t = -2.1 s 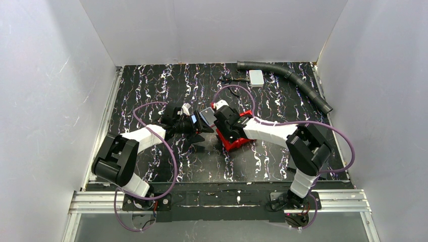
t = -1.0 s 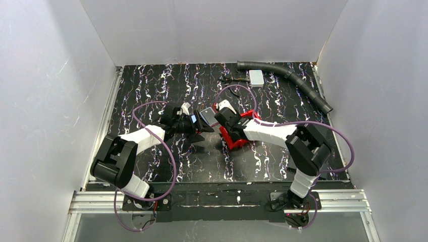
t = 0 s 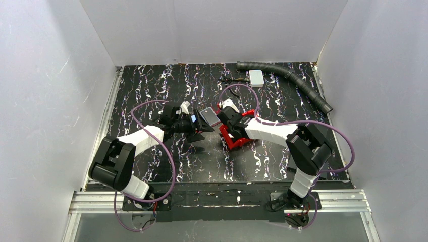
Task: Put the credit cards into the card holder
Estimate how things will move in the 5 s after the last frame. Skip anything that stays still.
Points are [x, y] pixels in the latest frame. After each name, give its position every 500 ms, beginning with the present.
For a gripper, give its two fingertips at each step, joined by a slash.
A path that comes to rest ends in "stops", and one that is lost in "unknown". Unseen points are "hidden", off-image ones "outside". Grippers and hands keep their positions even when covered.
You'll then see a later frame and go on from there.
black credit card: hidden hidden [216, 97] [208, 114] [208, 114] [207, 116] [206, 117] [206, 117] [207, 118] [211, 116] [213, 115]
robot's left gripper: [205, 137]/[213, 130] [199, 130]/[208, 123] [192, 122]/[199, 116] [193, 124]/[197, 120] [191, 128]/[194, 125] stops
robot's right gripper: [243, 127]/[244, 126] [241, 115]/[241, 115] [215, 93]/[215, 93] [207, 112]/[207, 112] [207, 113]/[207, 113] [206, 115]/[206, 115] [204, 114]/[204, 114] [202, 113]/[202, 113] [202, 114]/[204, 115] [204, 112]/[210, 112] [206, 109]/[215, 107]

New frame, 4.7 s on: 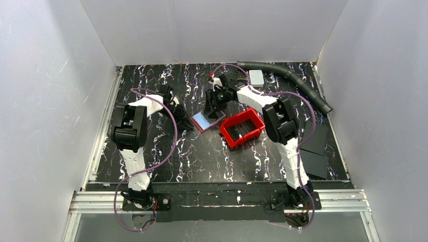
red card holder: [208, 120] [209, 119] [209, 120] [208, 120] [208, 120] [207, 119] [207, 118] [205, 119] [201, 123] [199, 125] [199, 126]
black credit card: [213, 116] [213, 115] [212, 116] [204, 120] [202, 121] [202, 121] [201, 121] [200, 122] [198, 124] stops
robot's left gripper: [191, 129]/[194, 127] [193, 127]/[196, 125] [194, 127]/[195, 126] [196, 128]/[197, 127] [193, 128]/[196, 127] [186, 127]/[193, 123] [184, 136]/[192, 133] [185, 134]/[192, 131] [186, 137]/[189, 134] [181, 138]/[184, 135] [180, 139]/[183, 136]
robot's right gripper: [204, 112]/[211, 112] [207, 109]/[215, 107] [207, 112]/[213, 112] [202, 117]/[207, 117] [202, 113]/[210, 113] [216, 100]/[227, 96] [220, 106]/[225, 104] [215, 105]/[216, 104] [200, 110]/[201, 110] [185, 127]/[193, 125] [200, 110]/[214, 104]

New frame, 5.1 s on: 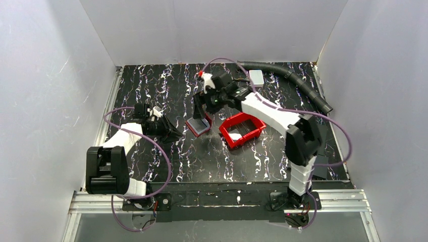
robot's left gripper: [180, 138]/[183, 136] [182, 140]/[186, 135] [183, 140]/[186, 135] [178, 139]/[182, 134] [169, 140]/[174, 135] [167, 142]/[171, 138] [163, 143]/[168, 137] [170, 141]/[173, 135] [184, 139]/[187, 134] [191, 130]/[194, 125] [198, 124]/[200, 118]
robot's right gripper: [194, 116]/[206, 110] [209, 113]/[220, 110] [209, 118]/[212, 117] [195, 125]/[199, 121] [187, 136]/[197, 126] [183, 142]/[194, 130] [188, 134]/[192, 131] [196, 126]/[197, 126] [201, 124]/[202, 124] stops

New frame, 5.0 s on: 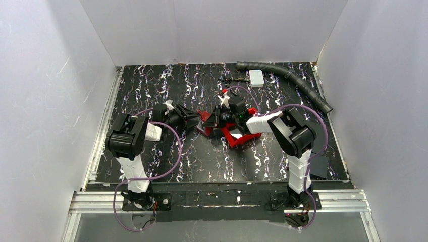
red card holder: [205, 124] [205, 125] [207, 125] [207, 124] [206, 124] [205, 124] [203, 124] [202, 120] [206, 118] [213, 113] [214, 110]
robot's left gripper: [200, 121]/[201, 116] [198, 127]/[199, 120] [190, 126]/[197, 119] [194, 131]/[201, 129] [193, 134]/[197, 133] [193, 134]/[197, 133] [193, 134]/[197, 133] [185, 123]/[195, 120] [197, 117]/[212, 129] [200, 114]/[210, 126] [203, 117]/[204, 118]
robot's right gripper: [203, 124]/[204, 125] [199, 130]/[208, 128] [206, 117]/[218, 117] [209, 108]/[220, 108] [211, 116]/[221, 117] [208, 119]/[214, 122] [205, 118]/[206, 119] [204, 112]/[206, 112] [210, 110]/[211, 111] [209, 110]/[211, 112] [210, 104]/[219, 114]

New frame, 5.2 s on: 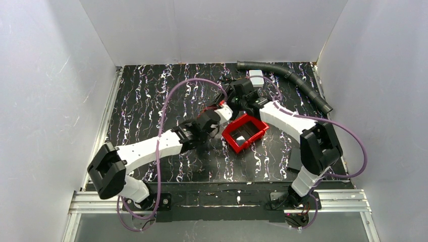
red card holder: [213, 110] [192, 117] [194, 122] [192, 126] [191, 127] [191, 127] [191, 127] [191, 127] [189, 128] [187, 129] [186, 130]
robot's left gripper: [203, 117]/[204, 118] [186, 120]/[187, 120] [191, 125]/[191, 124] [188, 131]/[189, 130] [188, 131]/[188, 130] [188, 131]/[188, 130] [188, 131]/[188, 130] [188, 131]/[188, 131] [181, 138]/[189, 129] [178, 141]/[184, 136] [182, 130]/[184, 128]
robot's right gripper: [210, 104]/[220, 114] [210, 100]/[222, 105] [206, 123]/[215, 128] [205, 126]/[212, 129] [204, 128]/[211, 131] [203, 128]/[209, 131] [203, 128]/[206, 129] [202, 127]/[202, 127] [199, 125]/[199, 125] [191, 125]/[191, 125] [189, 126]/[189, 126]

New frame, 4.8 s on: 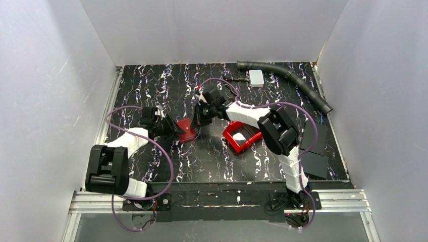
robot's right gripper: [191, 127]/[191, 127] [188, 127]/[188, 127] [187, 128]/[187, 128] [186, 129]/[186, 129] [185, 128]/[185, 128] [187, 126]/[193, 125] [184, 121]/[192, 119] [190, 127]/[195, 125] [192, 126]/[194, 125] stops

